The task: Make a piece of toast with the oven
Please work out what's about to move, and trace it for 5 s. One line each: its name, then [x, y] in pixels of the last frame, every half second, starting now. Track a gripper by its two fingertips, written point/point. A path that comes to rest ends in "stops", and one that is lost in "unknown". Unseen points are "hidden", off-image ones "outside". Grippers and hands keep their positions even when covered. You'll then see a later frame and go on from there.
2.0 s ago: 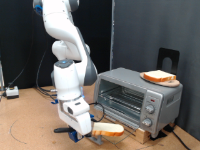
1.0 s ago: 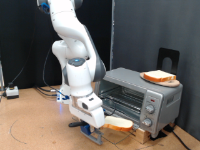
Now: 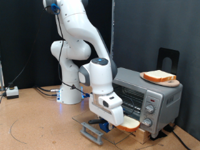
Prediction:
slice of bread: [125, 123] [125, 123] [123, 122] [118, 119] [113, 113] [108, 102] [105, 96] [107, 93] [117, 94] [120, 96] [116, 98]
black fork with blue grip block: [107, 124] [108, 125] [104, 124] [97, 123] [92, 119] [88, 109] [88, 102] [91, 98] [102, 100] [106, 100] [104, 101]
gripper: [109, 128]/[103, 124] [111, 128]/[106, 125] [107, 128]/[102, 123] [100, 127]/[96, 122] [95, 124]/[91, 120] [91, 113]/[86, 109] [91, 104]/[86, 101] [92, 101]/[87, 98] [106, 102]/[100, 99] [111, 103]/[104, 100] [108, 104]/[102, 102]

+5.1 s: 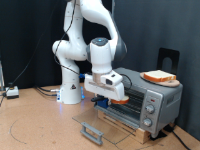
slice of bread: [116, 98] [114, 98] [112, 99] [111, 99] [118, 99] [126, 100] [130, 101] [125, 105] [124, 106] [127, 101] [125, 100]
black fork with blue grip block: [104, 101] [102, 100] [100, 99] [99, 97] [105, 98] [112, 98] [115, 100] [105, 106] [99, 111] [102, 103] [104, 94]
gripper: [108, 104]/[101, 101] [106, 103]/[99, 101] [104, 102]/[97, 100] [103, 101]/[96, 98] [103, 100]/[96, 97] [108, 100]/[102, 97] [121, 103]/[114, 101] [108, 110]/[101, 107] [103, 114]/[96, 111] [108, 107]/[101, 105] [109, 96]/[101, 94]

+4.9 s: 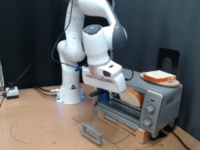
slice of bread: [129, 96] [111, 113] [102, 124] stops
black fork with blue grip block: [104, 94] [103, 91] [102, 92] [88, 96] [79, 101] [65, 112] [51, 121] [52, 125] [62, 124] stops
gripper: [109, 97]/[102, 95] [107, 94]/[100, 91] [107, 94]/[100, 91] [92, 100]/[86, 96] [83, 105]/[77, 101] [67, 115]/[62, 111] [52, 126]/[46, 121] [54, 128]/[48, 123] [65, 128]/[59, 124] [68, 126]/[62, 121] [64, 127]/[58, 122]

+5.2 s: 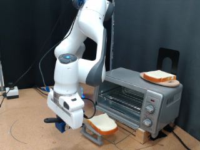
slice of bread: [102, 124] [102, 124] [102, 124] [102, 125] [103, 124] [105, 123] [108, 122] [111, 121] [113, 120] [114, 120] [113, 118]
black fork with blue grip block: [62, 123] [65, 123] [67, 123] [68, 125] [72, 126] [76, 126] [80, 126] [87, 125] [93, 123] [96, 122] [95, 121]
gripper: [65, 128]/[59, 123] [67, 128]/[62, 122] [70, 127]/[65, 122] [69, 130]/[64, 125] [74, 131]/[69, 125] [78, 131]/[72, 125] [82, 130]/[77, 125] [87, 129]/[82, 124] [96, 126]/[91, 121] [101, 125]/[95, 120] [98, 127]/[93, 122]

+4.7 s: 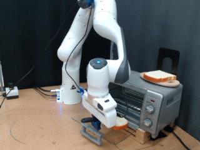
slice of bread: [114, 120] [113, 116] [112, 113] [112, 109] [115, 105] [118, 104] [122, 101] [123, 99] [124, 93] [125, 93] [123, 97]
black fork with blue grip block: [97, 122] [94, 121] [92, 118] [93, 115] [99, 109] [105, 104] [110, 99] [109, 94] [109, 86] [107, 80] [101, 81]
gripper: [100, 125]/[95, 120] [97, 126]/[92, 121] [93, 121]/[88, 116] [97, 118]/[91, 114] [102, 111]/[96, 107] [110, 109]/[104, 106] [118, 102]/[111, 100] [113, 98]/[106, 96] [112, 93]/[104, 91] [112, 82]/[105, 81] [104, 85]/[97, 83]

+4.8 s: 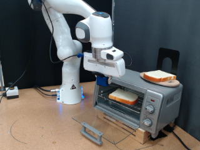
black fork with blue grip block: [104, 79] [97, 83] [92, 86] [92, 79] [89, 74] [102, 63] [108, 57] [114, 55] [120, 56] [121, 65] [121, 69]
gripper: [108, 83]/[100, 81] [100, 88]/[94, 86] [97, 91]/[90, 88] [95, 83]/[89, 81] [92, 77]/[85, 75] [107, 64]/[99, 65] [113, 58]/[105, 58] [120, 54]/[112, 55] [125, 57]/[118, 57] [125, 65]/[118, 65] [128, 70]/[115, 69]

